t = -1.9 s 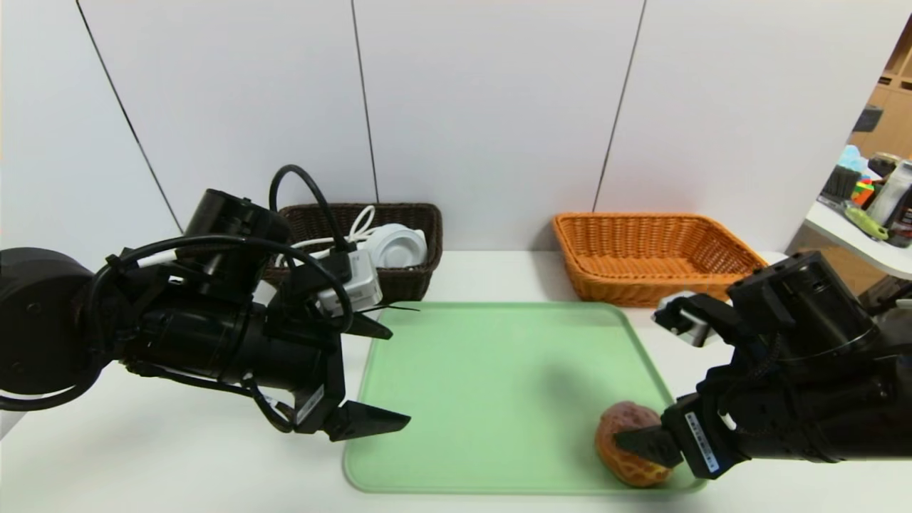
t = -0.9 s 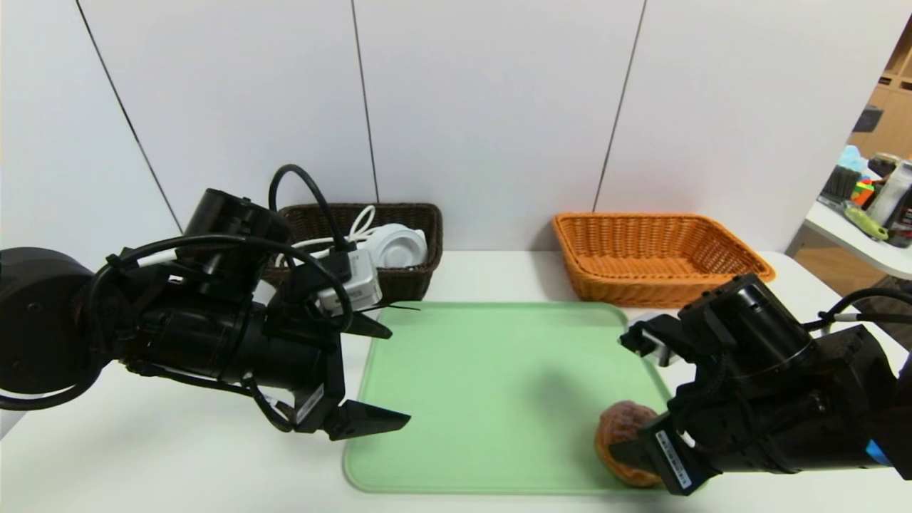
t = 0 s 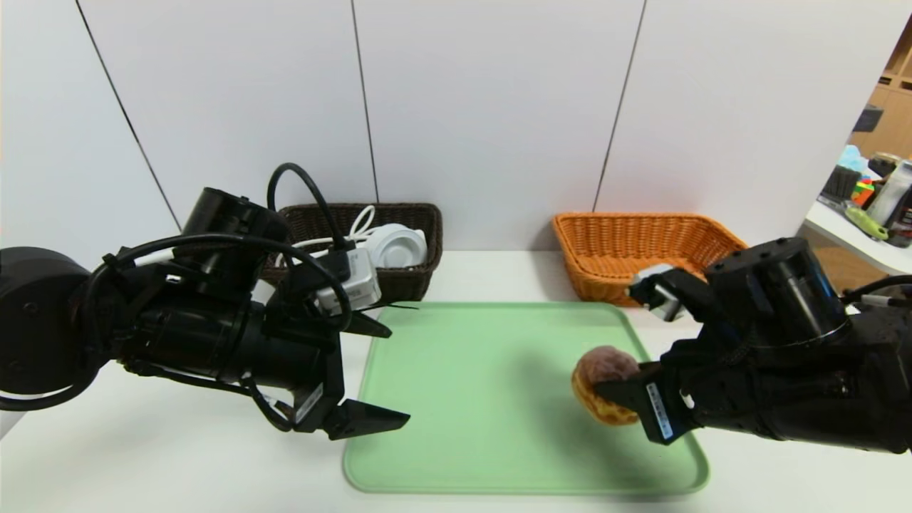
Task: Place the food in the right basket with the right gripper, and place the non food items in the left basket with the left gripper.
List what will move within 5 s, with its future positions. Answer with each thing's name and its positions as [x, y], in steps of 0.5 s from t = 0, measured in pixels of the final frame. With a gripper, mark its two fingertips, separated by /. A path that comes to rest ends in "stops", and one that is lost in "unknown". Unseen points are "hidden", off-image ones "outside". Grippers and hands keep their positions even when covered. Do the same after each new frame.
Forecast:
pink-topped cream puff: [607, 385] [612, 289] [630, 267] [648, 250] [660, 240] [655, 246] [651, 252] [647, 257] stops
robot's left gripper: [386, 334]/[405, 413] [384, 329]/[404, 407] [381, 325]/[401, 401] [378, 323]/[399, 399] [378, 323]/[398, 399] [377, 323]/[397, 398] [377, 323]/[397, 398] [375, 321]/[397, 395] [353, 301]/[380, 372] [322, 290]/[356, 355] [257, 277]/[316, 316]
robot's right gripper: [607, 395]/[633, 380] [606, 296]/[634, 288] [655, 212]/[684, 211] [668, 225]/[696, 225] [657, 236]/[681, 237] [647, 241]/[683, 242] [639, 240]/[690, 241] [639, 235]/[697, 236] [663, 230]/[733, 230] [713, 248]/[797, 247] [794, 296]/[889, 293]

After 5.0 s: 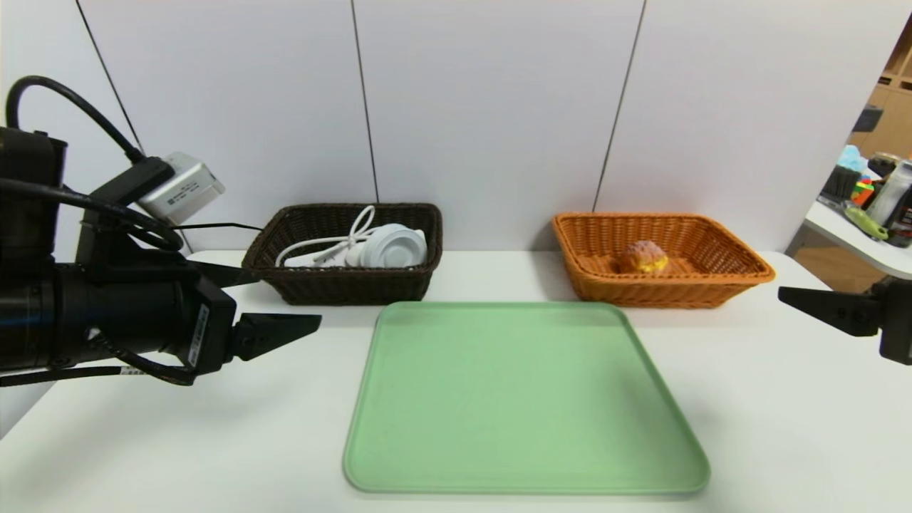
robot's left gripper: [257, 277]/[316, 316] [187, 312]/[260, 351] [88, 373]/[176, 413] [32, 431]/[128, 471] outside outside outside outside outside outside outside
robot's right gripper: [794, 296]/[889, 293] [899, 341]/outside outside outside stops

